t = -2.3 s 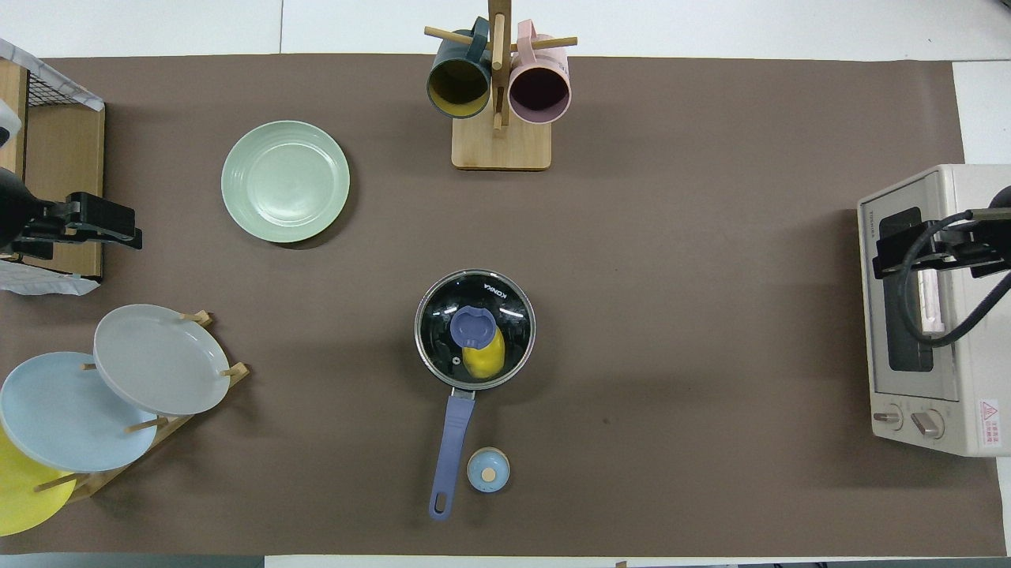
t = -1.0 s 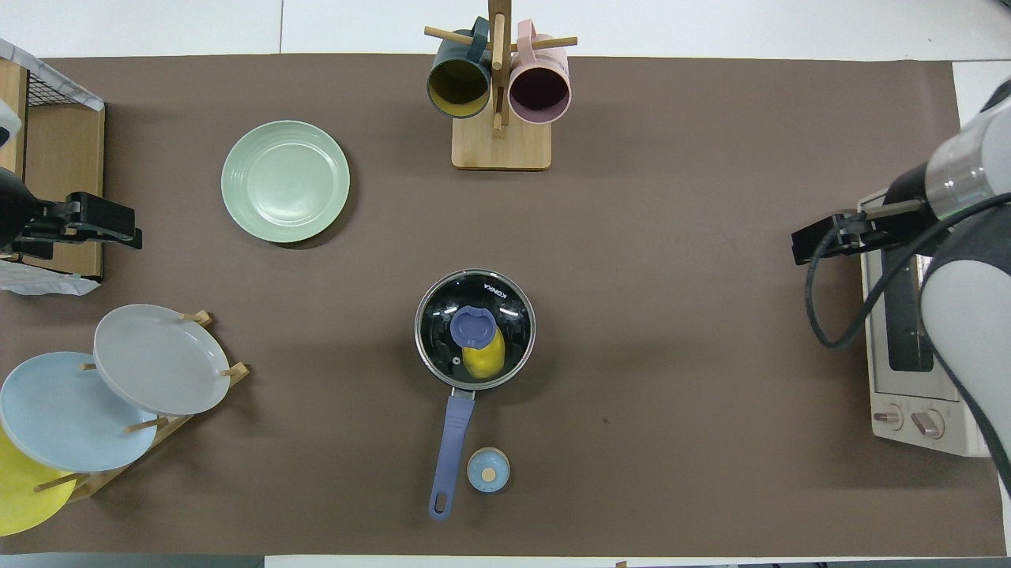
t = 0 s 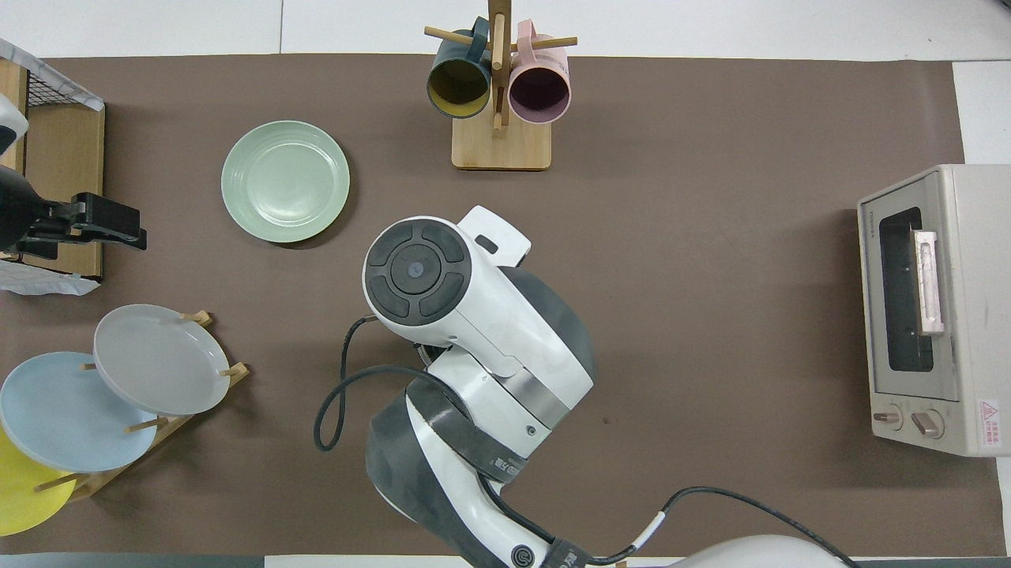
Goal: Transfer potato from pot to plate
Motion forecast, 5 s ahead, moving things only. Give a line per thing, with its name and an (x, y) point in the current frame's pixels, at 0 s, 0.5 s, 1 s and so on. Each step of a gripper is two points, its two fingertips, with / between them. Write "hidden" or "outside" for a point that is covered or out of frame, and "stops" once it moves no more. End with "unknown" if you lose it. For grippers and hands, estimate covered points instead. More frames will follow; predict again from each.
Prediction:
glass lid with blue knob: hidden hidden hidden hidden hidden hidden (499, 301) (695, 221) (715, 237) (734, 237) (734, 239)
robot's left gripper: (136, 238)/(52, 248) (132, 238)/(48, 248) (132, 238)/(48, 248) (135, 238)/(51, 247) (135, 236)/(51, 246) (135, 230)/(51, 239) (211, 226)/(128, 238) (466, 311)/(400, 336) (502, 315)/(443, 339) (495, 320)/(441, 345) (496, 327)/(445, 352)
robot's right gripper: (502, 308)/(433, 318) (504, 325)/(442, 336) (500, 330)/(448, 339) (497, 329)/(447, 338) (495, 331)/(453, 339) (496, 326)/(453, 334) (567, 269)/(524, 283) (732, 211)/(694, 230) (742, 228)/(706, 245) (762, 231)/(725, 244) (763, 235)/(725, 248)

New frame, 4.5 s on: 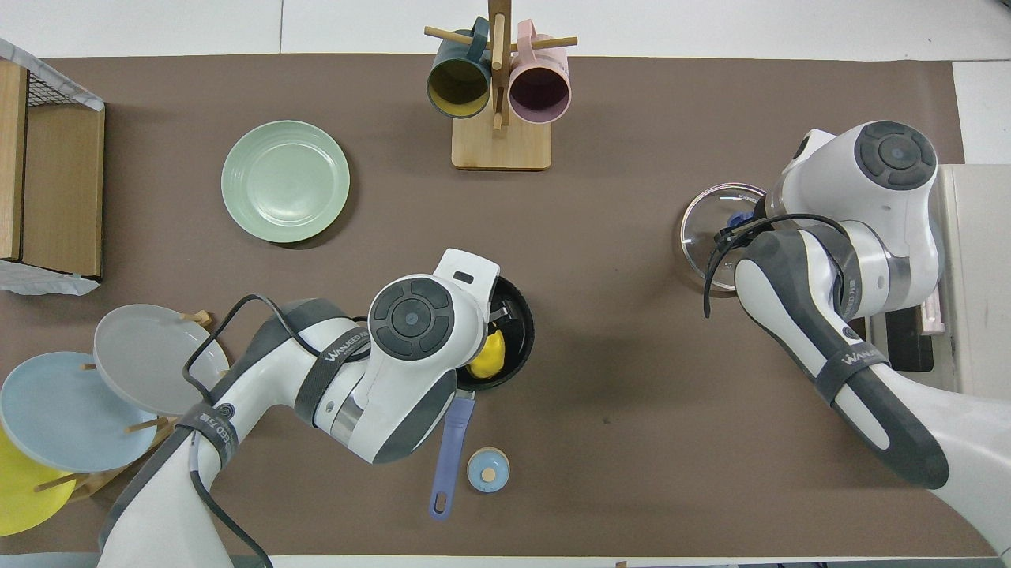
yellow potato: (482, 347) (482, 347) (482, 347) (481, 346) (421, 296) (278, 205) (262, 177) (282, 178) stops
robot's left gripper: (495, 320)/(441, 345) (497, 328)/(445, 352) (500, 337)/(459, 355) (497, 335)/(462, 350) (429, 258)/(389, 278) (267, 177)/(225, 191) (289, 163)/(253, 173) (299, 175)/(259, 184) (258, 136)/(198, 153) (156, 199)/(72, 217) (164, 274)/(79, 289)
robot's right gripper: (763, 231)/(726, 244) (764, 235)/(725, 248) (795, 221)/(738, 238) (833, 214)/(768, 231) (856, 224)/(786, 238) (890, 231)/(812, 243) (956, 253)/(866, 260) (936, 251)/(848, 260) (932, 250)/(845, 258) (948, 254)/(859, 260) (952, 256)/(863, 261)

